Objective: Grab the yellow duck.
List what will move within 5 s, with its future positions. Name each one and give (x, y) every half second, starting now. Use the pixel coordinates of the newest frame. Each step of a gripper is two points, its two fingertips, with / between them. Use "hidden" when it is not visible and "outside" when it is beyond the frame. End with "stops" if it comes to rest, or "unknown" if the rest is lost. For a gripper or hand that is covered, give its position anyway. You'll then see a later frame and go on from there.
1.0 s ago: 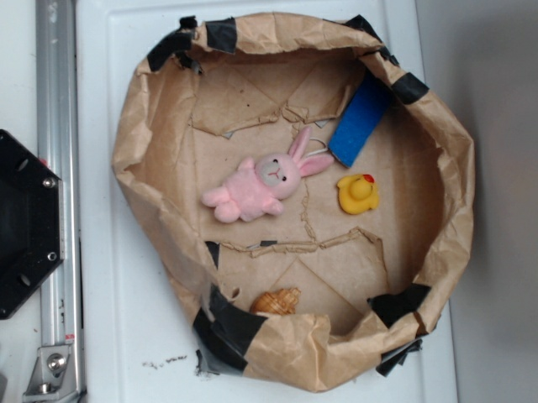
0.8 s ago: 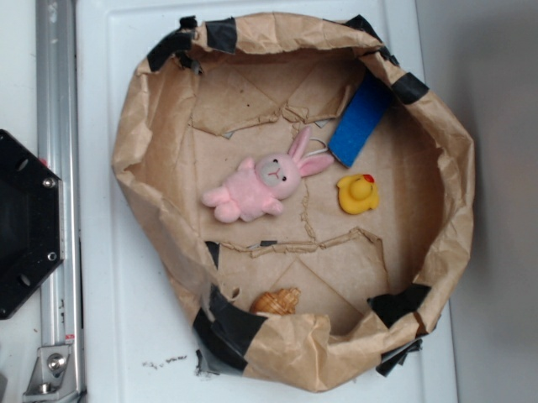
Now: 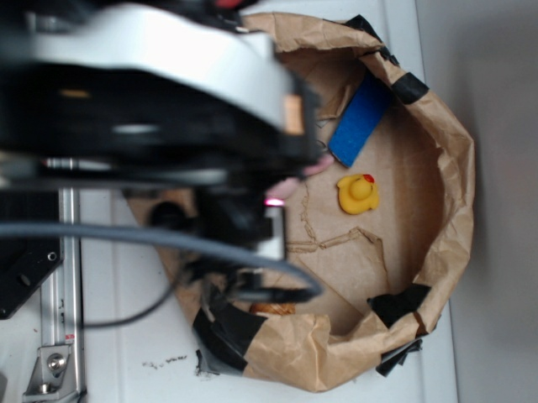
yellow rubber duck: (358, 194) (358, 194) (358, 194) (358, 194) hidden hidden hidden hidden hidden hidden (314, 205)
black robot gripper: (248, 55)/(256, 227) (292, 71)/(294, 216) (336, 88)/(332, 206) (346, 104)/(337, 213) (348, 120)/(334, 227) (360, 126)/(346, 229) (382, 147)/(370, 243) (357, 144)/(346, 243) (357, 151)/(347, 248) (349, 143)/(340, 240) (338, 134)/(328, 232)

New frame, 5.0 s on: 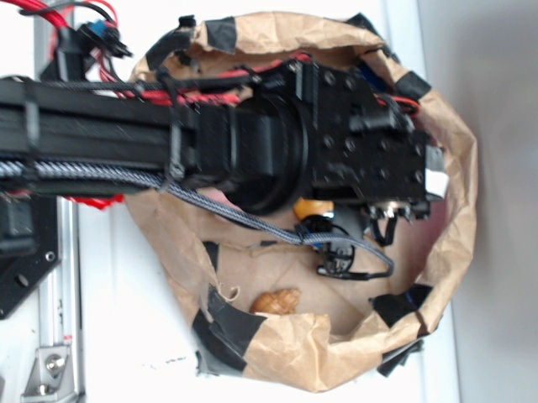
yellow rubber duck: (314, 205) (312, 203) (315, 200) (315, 200) (315, 200) hidden hidden hidden hidden (321, 190) (319, 180)
pink plush bunny: (262, 182) (262, 182) (262, 182) (262, 182) (262, 182) (262, 183) (261, 185) (230, 178) (229, 181) (237, 179) (236, 178)
black robot gripper: (338, 134)/(328, 232) (333, 126)/(317, 220) (324, 126)/(303, 218) (322, 127)/(300, 220) (324, 122)/(306, 214) (327, 126)/(311, 217) (324, 134)/(308, 221) (284, 156)/(269, 238) (284, 158)/(272, 240) (321, 168)/(313, 213) (326, 164)/(320, 197)

